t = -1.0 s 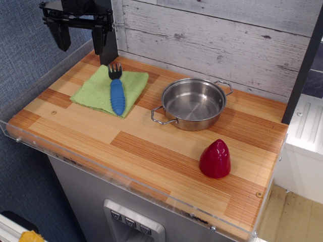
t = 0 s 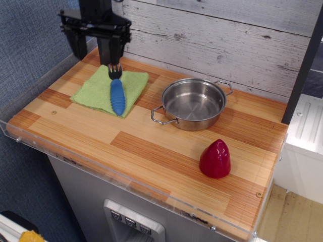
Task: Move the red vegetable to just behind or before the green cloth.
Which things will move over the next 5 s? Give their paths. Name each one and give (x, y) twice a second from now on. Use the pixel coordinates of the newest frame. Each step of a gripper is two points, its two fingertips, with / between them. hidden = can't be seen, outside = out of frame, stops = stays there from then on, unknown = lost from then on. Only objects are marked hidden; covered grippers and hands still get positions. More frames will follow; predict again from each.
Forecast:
red cone-shaped vegetable: (215, 160) (215, 160) (215, 160) (215, 160) (215, 160) (217, 161) (218, 158) (213, 149) (208, 125) (149, 108) (99, 101)
black robot gripper: (81, 59)/(115, 65) (117, 72)/(153, 83) (164, 104)/(201, 122) (181, 133)/(220, 153) (194, 148)/(231, 168) (198, 159)/(233, 179) (200, 160)/(231, 176) (194, 152)/(226, 168) (190, 129)/(222, 143) (130, 113)/(162, 122) (82, 110)/(114, 113)

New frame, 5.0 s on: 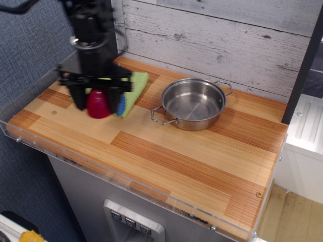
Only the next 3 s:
red cone-shaped vegetable: (99, 101) (75, 111) (63, 117) stops
black robot gripper: (82, 110)/(114, 113) (59, 121)/(90, 122) (47, 128)/(78, 127) (44, 119)/(78, 119) (40, 106)/(80, 106) (78, 75)/(115, 79) (122, 46)/(155, 54)

